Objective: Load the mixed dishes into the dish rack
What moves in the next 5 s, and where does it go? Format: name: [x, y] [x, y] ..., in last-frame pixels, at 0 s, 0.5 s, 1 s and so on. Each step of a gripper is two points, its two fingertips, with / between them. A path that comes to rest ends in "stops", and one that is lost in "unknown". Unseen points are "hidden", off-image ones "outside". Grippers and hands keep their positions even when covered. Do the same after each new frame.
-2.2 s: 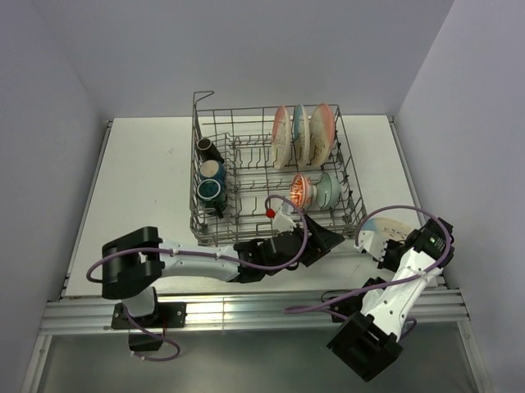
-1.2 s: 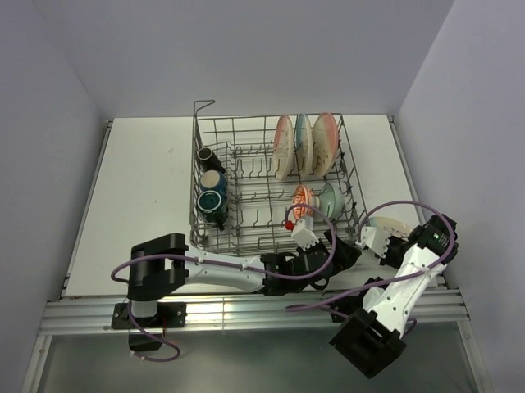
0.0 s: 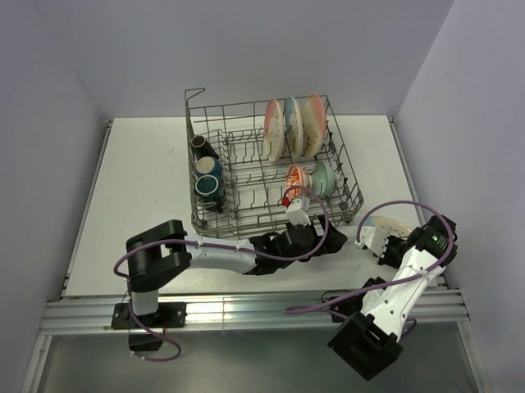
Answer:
wire dish rack with dishes: [270, 167] [267, 169] [255, 162] [249, 162] [242, 163] [236, 162] [231, 160] stops
robot's left gripper: [323, 239]/[346, 237] [319, 246]/[343, 247] [297, 238]/[317, 240] [302, 237]/[318, 238] [308, 231]/[321, 236] [305, 234]/[318, 238] [303, 225]/[318, 224] [308, 216]/[317, 207] [309, 219]/[316, 211] [314, 239]/[325, 238] [328, 249]/[347, 244]
robot's right gripper: [391, 258]/[391, 258] [391, 258]/[391, 258] [390, 258]/[390, 258] [385, 259]/[385, 259] [383, 258]/[383, 258] [381, 258]/[381, 258] [381, 257]/[381, 257] stops

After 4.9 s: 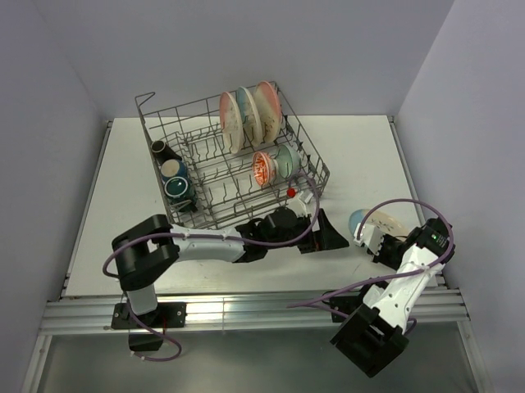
blue and cream plate with leaf motif: [379, 228] [379, 228] [380, 228] [381, 228] [381, 231] [382, 237] [387, 235] [394, 225] [392, 206] [388, 181] [391, 183]
robot's left gripper: [329, 247]/[348, 243] [339, 244]/[358, 233] [345, 250]/[361, 236] [364, 238]/[368, 233] [363, 238]/[365, 235] [363, 238]/[365, 235] [369, 237]/[372, 235] [377, 222]/[379, 221] [370, 205]/[373, 203] [368, 183]/[370, 181] [368, 184]/[370, 182]
robot's right gripper: [378, 254]/[378, 254] [378, 254]/[378, 254] [379, 254]/[379, 254] [378, 254]/[378, 254] [375, 257]/[378, 246] [387, 232]/[396, 216] [389, 206]/[404, 193] [380, 196]/[399, 184] [376, 171]/[396, 162] [377, 169]/[398, 161] [379, 168]/[398, 163]

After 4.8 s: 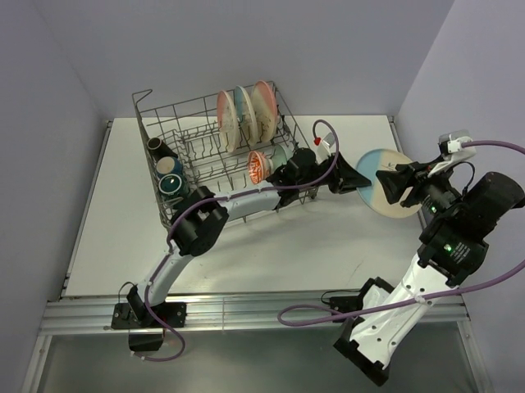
blue and cream plate with leaf motif: [390, 183] [393, 181] [381, 168] [337, 147] [296, 146] [281, 147] [267, 147] [262, 132] [256, 118] [233, 125] [224, 121]
robot's left gripper: [368, 184]/[370, 182] [371, 185]/[373, 183] [363, 170]/[364, 167] [319, 158]/[320, 156] [268, 144]/[269, 142] [248, 149]/[248, 148] [245, 157]/[245, 155] [235, 158]/[236, 156] [190, 141]/[203, 134] [135, 160]/[159, 151] [122, 191]/[144, 178]
robot's right gripper: [379, 169]/[398, 164] [379, 165]/[398, 161] [379, 158]/[397, 154] [383, 155]/[403, 154] [353, 144]/[370, 148] [319, 136]/[327, 140] [287, 146]/[292, 150] [278, 143]/[278, 144] [276, 112]/[276, 112] [235, 117]/[238, 116] [229, 117]/[233, 116]

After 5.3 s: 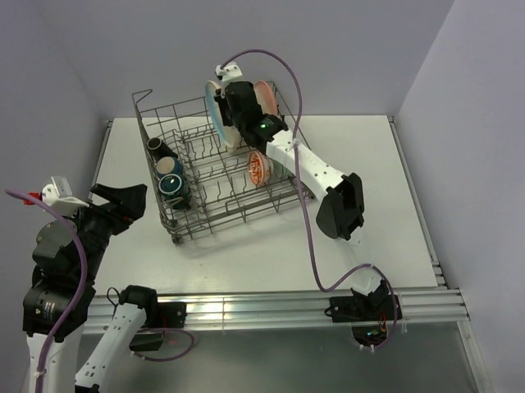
wire dish rack with dishes: [226, 160] [226, 160] [226, 160] [226, 160] [226, 160] [226, 160] [226, 160] [226, 160] [235, 166] [248, 174] [260, 180]
blue and cream plate with leaf motif: [222, 115] [213, 114] [214, 119] [215, 124] [215, 126] [215, 126] [215, 126] [215, 126] [225, 131] [239, 138] [250, 144]
robot's left gripper: [122, 198]/[143, 184] [125, 201]/[146, 186] [126, 201]/[147, 186] [131, 201]/[150, 186] [134, 203]/[153, 187] [137, 202]/[156, 186] [136, 203]/[154, 189] [138, 206]/[156, 191] [138, 207]/[155, 193] [140, 207]/[157, 193] [147, 205]/[163, 193]
robot's right gripper: [222, 108]/[226, 107] [215, 108]/[218, 106] [214, 116]/[217, 115] [209, 122]/[215, 120] [204, 130]/[221, 124] [205, 125]/[228, 107] [300, 129]/[314, 122] [307, 151]/[318, 146] [308, 156]/[308, 156] [328, 177]/[328, 177] [346, 193]/[346, 193]

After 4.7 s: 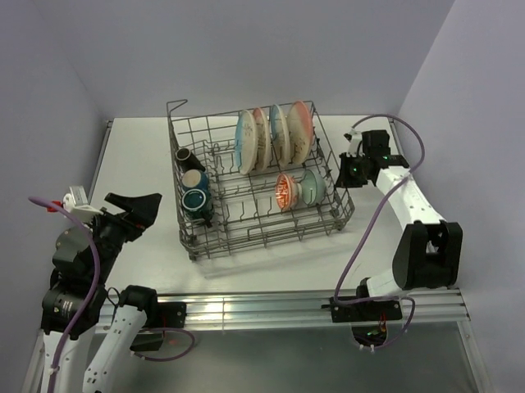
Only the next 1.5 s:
robot's left gripper: [142, 207]/[158, 193] [148, 205]/[164, 192] [149, 202]/[166, 190] [146, 193]/[166, 185]
robot's right gripper: [338, 185]/[339, 185] [346, 192]/[346, 192] [341, 194]/[358, 196] [369, 149]/[401, 148]

